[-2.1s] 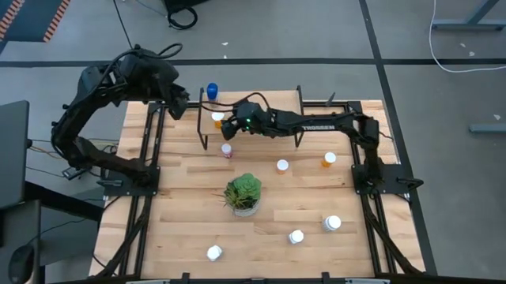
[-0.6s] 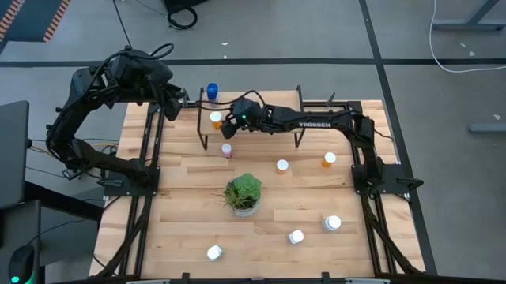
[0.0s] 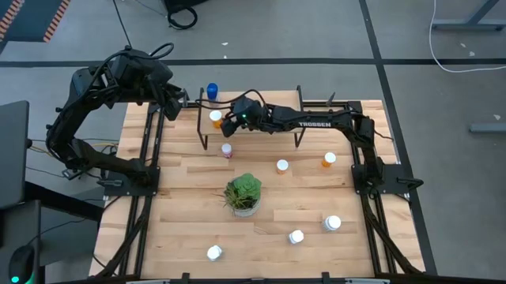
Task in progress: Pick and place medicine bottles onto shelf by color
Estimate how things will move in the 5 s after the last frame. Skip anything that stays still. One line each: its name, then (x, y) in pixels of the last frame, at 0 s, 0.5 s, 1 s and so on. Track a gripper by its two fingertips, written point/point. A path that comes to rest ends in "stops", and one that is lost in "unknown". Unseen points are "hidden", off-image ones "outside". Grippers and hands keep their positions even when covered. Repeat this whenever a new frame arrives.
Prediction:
robot's left gripper: (182, 90)/(185, 94) (182, 90)/(185, 94) (182, 90)/(185, 94) (182, 91)/(185, 94) (184, 94)/(187, 98) (203, 126)/(207, 134) (215, 146)/(224, 152) (222, 156)/(229, 160) (223, 159)/(233, 163) (226, 151)/(238, 153) (224, 146)/(238, 148)
robot's right gripper: (223, 119)/(235, 111) (227, 117)/(240, 110) (224, 117)/(236, 110) (220, 117)/(232, 110) (230, 134)/(241, 126) (273, 151)/(284, 140) (300, 146)/(315, 137) (316, 131)/(330, 120) (333, 118)/(346, 108) (333, 114)/(347, 104) (332, 114)/(346, 105)

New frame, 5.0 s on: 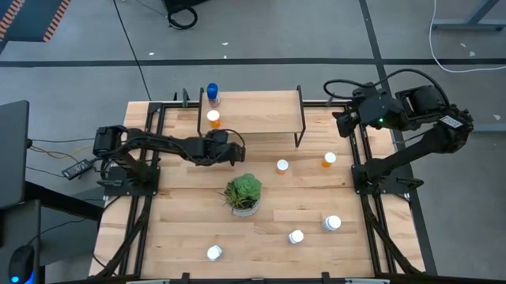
robot's left gripper: (224, 146)/(238, 148) (221, 148)/(239, 150) (225, 148)/(243, 150) (231, 148)/(245, 152) (218, 136)/(228, 142) (200, 132)/(208, 138) (193, 132)/(201, 140) (193, 136)/(199, 144) stops
robot's right gripper: (332, 114)/(346, 105) (332, 116)/(346, 105) (332, 117)/(345, 106) (297, 152)/(304, 138) (253, 163)/(262, 155) (248, 155)/(261, 153) (245, 150)/(257, 150) (244, 149)/(256, 147) (245, 148)/(257, 143) (245, 142)/(258, 138) (245, 140)/(258, 136)

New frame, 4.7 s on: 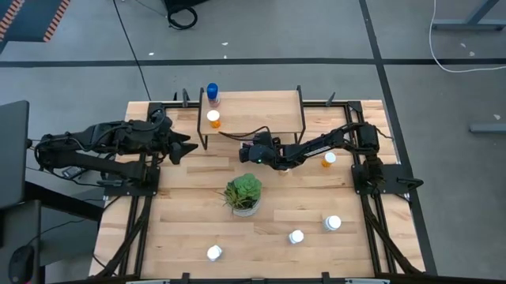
robot's right gripper: (244, 143)/(256, 139) (245, 139)/(258, 135) (246, 139)/(259, 136) (241, 155)/(253, 150) (237, 157)/(247, 150) (243, 140)/(256, 136) (246, 139)/(259, 135) (242, 155)/(253, 150) (241, 151)/(253, 147) (246, 147)/(259, 145) (244, 142)/(257, 139)

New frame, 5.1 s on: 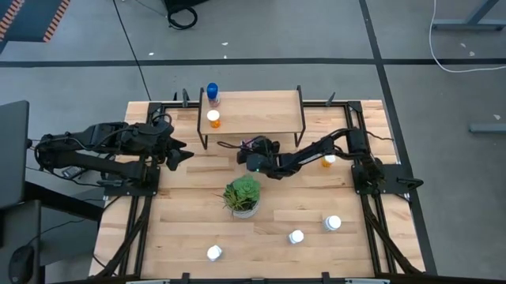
pink-labelled medicine bottle: (250, 146) hidden hidden (245, 176) stops
robot's left gripper: (187, 145)/(194, 154) (187, 145)/(194, 154) (187, 143)/(194, 152) (188, 141)/(196, 151) (209, 153)/(213, 165) (209, 145)/(213, 154) (207, 141)/(211, 150) stops
robot's right gripper: (244, 141)/(257, 138) (243, 140)/(256, 137) (241, 151)/(254, 144) (254, 154)/(263, 143) (270, 164)/(277, 153) (281, 169)/(290, 158) (279, 173)/(288, 163) (281, 173)/(289, 164) (280, 172)/(286, 165) (264, 152)/(270, 144) (261, 133)/(269, 126)

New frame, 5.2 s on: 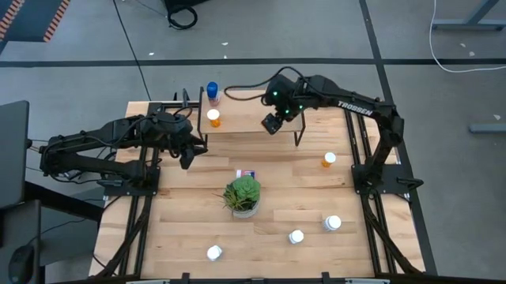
robot's left gripper: (205, 143)/(208, 150) (206, 143)/(209, 149) (207, 142)/(210, 149) (207, 141)/(211, 147) (208, 141)/(211, 147) (207, 141)/(211, 146) (207, 141)/(211, 146) (207, 141)/(211, 147) (208, 142)/(211, 148) (210, 143)/(213, 150) (228, 146)/(229, 156)
robot's right gripper: (268, 125)/(276, 118) (288, 99)/(297, 94) (282, 81)/(290, 77) (290, 89)/(298, 83) (285, 91)/(293, 86) (286, 93)/(295, 88) (288, 91)/(296, 87) (284, 93)/(293, 89) (282, 93)/(293, 88) (283, 89)/(295, 84) (289, 88)/(302, 82)

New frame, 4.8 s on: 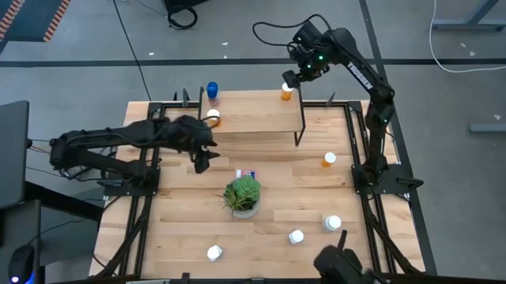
pink-labelled medicine bottle: (246, 174) (246, 174) (246, 174) (246, 174) (246, 174) (246, 174) (246, 175) (246, 176) (246, 175) (241, 170) (237, 156)
robot's left gripper: (217, 145)/(220, 155) (231, 152)/(230, 161) (229, 157)/(227, 170) (236, 163)/(232, 178) (240, 165)/(238, 180) (243, 166)/(241, 180) (243, 166)/(241, 179) (241, 171)/(239, 182) (242, 172)/(240, 181) (236, 167)/(236, 176) (232, 153)/(232, 163)
robot's right gripper: (288, 88)/(300, 83) (293, 87)/(308, 82) (297, 86)/(312, 83) (295, 89)/(310, 86) (292, 94)/(308, 90) (292, 94)/(308, 91) (292, 94)/(308, 91) (292, 94)/(308, 91) (292, 95)/(307, 91) (290, 99)/(306, 94) (276, 108)/(292, 103)

